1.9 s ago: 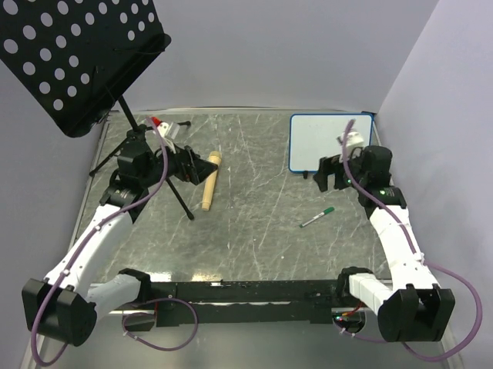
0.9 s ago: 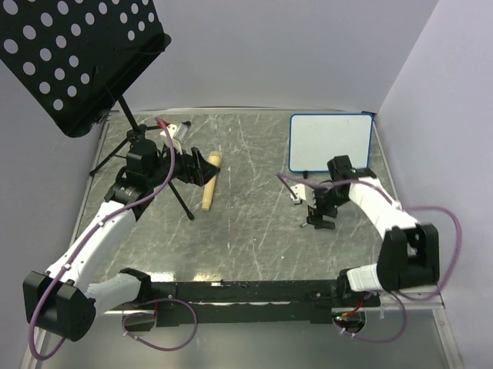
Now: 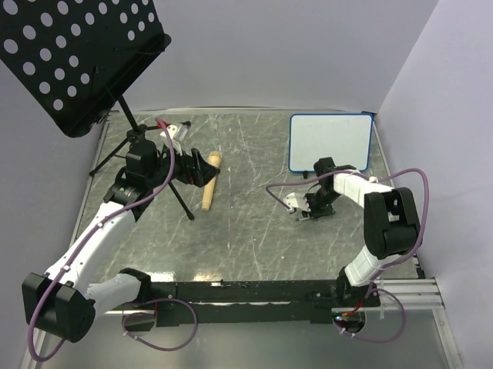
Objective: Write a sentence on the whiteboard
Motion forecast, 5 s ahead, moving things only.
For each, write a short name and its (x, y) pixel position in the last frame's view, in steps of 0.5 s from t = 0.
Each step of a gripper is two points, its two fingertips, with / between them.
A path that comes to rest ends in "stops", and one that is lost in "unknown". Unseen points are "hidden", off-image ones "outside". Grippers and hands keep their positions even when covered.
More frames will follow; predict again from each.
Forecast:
white marker pen: (313, 217) (300, 206) (284, 183) (276, 171) (275, 172) (270, 184) (262, 202) stops
green marker cap: hidden (315, 212) (292, 198) hidden hidden hidden hidden hidden hidden hidden hidden
robot's left gripper: (200, 162)/(219, 170) (220, 182)/(234, 184) (261, 190)/(272, 191) (276, 185)/(286, 185) (281, 191)/(281, 191) (251, 204)/(251, 204) (248, 216)/(248, 217) (249, 220)/(249, 220) stops
robot's right gripper: (315, 218)/(314, 216) (300, 207)/(300, 205) (279, 179)/(280, 179) (275, 171)/(276, 171) (275, 171)/(275, 171) (288, 180)/(293, 164) (272, 215)/(267, 195) (263, 218)/(259, 207) (259, 213)/(257, 206) stops

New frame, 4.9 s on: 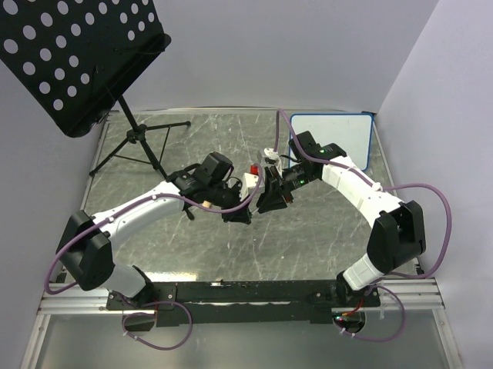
white marker pen: (264, 204) (264, 203) (263, 201) (271, 195) (288, 184) (296, 175) (300, 171) (303, 170) (310, 169) stops
robot's left gripper: (250, 220)/(250, 221) (250, 218)/(250, 219) (250, 220)/(250, 220) (241, 226)/(241, 227) (244, 216)/(244, 217) (250, 224)/(250, 225) (241, 221)/(246, 223) (237, 205)/(256, 212) (249, 144)/(263, 148) (278, 150)/(286, 154) (290, 148)/(295, 150)
robot's right gripper: (258, 212)/(256, 207) (258, 214)/(255, 206) (256, 208)/(256, 207) (273, 190)/(273, 189) (289, 182)/(290, 181) (297, 172)/(298, 170) (296, 172)/(297, 171) (300, 171)/(301, 170) (308, 168)/(309, 167) stops

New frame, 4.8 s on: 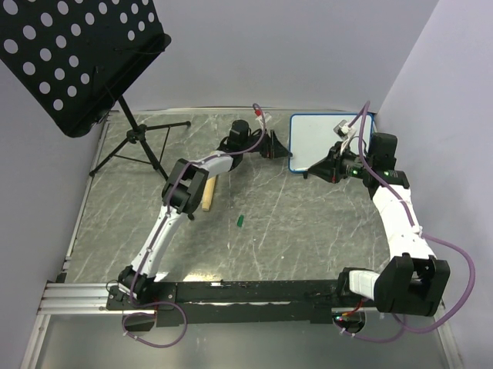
white marker pen: (311, 169) (312, 169) (313, 170) (313, 170) (314, 169) (314, 168) (314, 168) (313, 168) (303, 172) (281, 174) (276, 177)
blue-framed whiteboard: (330, 143) (330, 143) (330, 143) (329, 142) (324, 136) (314, 117) (288, 123) (260, 149) (249, 162) (245, 161) (249, 168)
robot's left gripper: (285, 153)/(292, 155) (292, 144)/(296, 146) (298, 149)/(300, 150) (299, 148)/(299, 148) (294, 141)/(294, 141) (287, 126)/(287, 126) (261, 131)/(261, 131) (225, 158)/(225, 158) (222, 174)/(222, 174) (220, 173)/(220, 173) (224, 179)/(224, 179)
robot's right gripper: (309, 169)/(310, 168) (310, 169)/(311, 168) (310, 169)/(311, 168) (310, 169)/(311, 168) (311, 169)/(312, 168) (312, 168)/(313, 166) (312, 168)/(313, 167) (311, 169)/(312, 167) (301, 173)/(302, 172) (280, 176)/(280, 175) (275, 178)/(275, 176)

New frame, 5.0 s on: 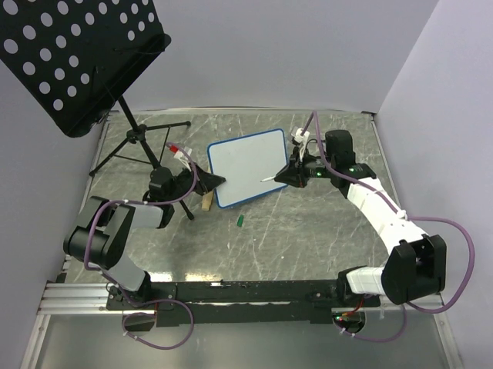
white marker pen: (277, 177) (273, 174) (249, 171) (244, 162) (241, 158) (240, 156) (239, 155) (240, 160) (241, 165) (240, 159) (238, 155)
robot's right gripper: (275, 178)/(275, 176) (271, 175)/(272, 174) (245, 173)/(246, 171) (238, 161)/(239, 159) (237, 161)/(238, 160) (236, 156)/(237, 155) (235, 157)/(236, 155) (236, 163)/(237, 162) (237, 167)/(238, 165) (236, 161)/(237, 160) (235, 153)/(236, 152)

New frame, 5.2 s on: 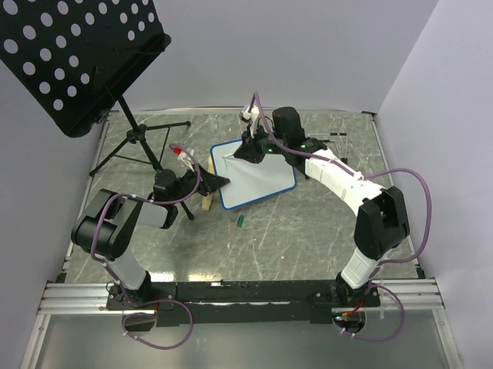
white marker pen: (238, 154) (238, 154) (242, 154) (244, 157) (245, 158) (245, 159) (246, 162) (242, 166) (239, 158) (250, 149) (260, 153)
robot's right gripper: (235, 154)/(236, 153) (235, 154)/(236, 153) (239, 152)/(241, 150) (240, 159)/(241, 157) (236, 163)/(237, 161) (242, 160)/(243, 158) (243, 164)/(244, 162) (238, 168)/(239, 166) (234, 159)/(235, 157) (246, 149)/(247, 148) (257, 154)/(258, 153)

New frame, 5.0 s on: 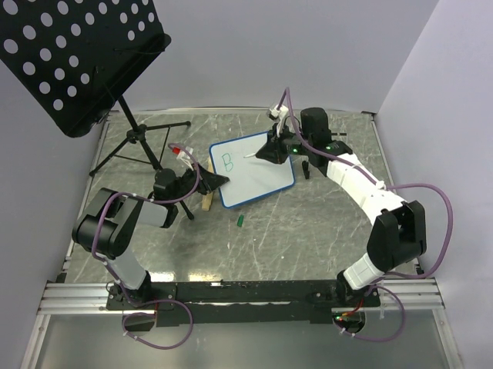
white marker pen: (260, 153) (257, 153) (250, 159) (250, 155) (251, 157) (251, 159) (251, 157) (253, 152) stops
robot's right gripper: (257, 154)/(258, 153) (253, 154)/(254, 152) (246, 161)/(247, 159) (246, 156)/(247, 155) (246, 157)/(247, 156) (246, 161)/(247, 160) (246, 159)/(247, 158) (248, 153)/(249, 152) stops

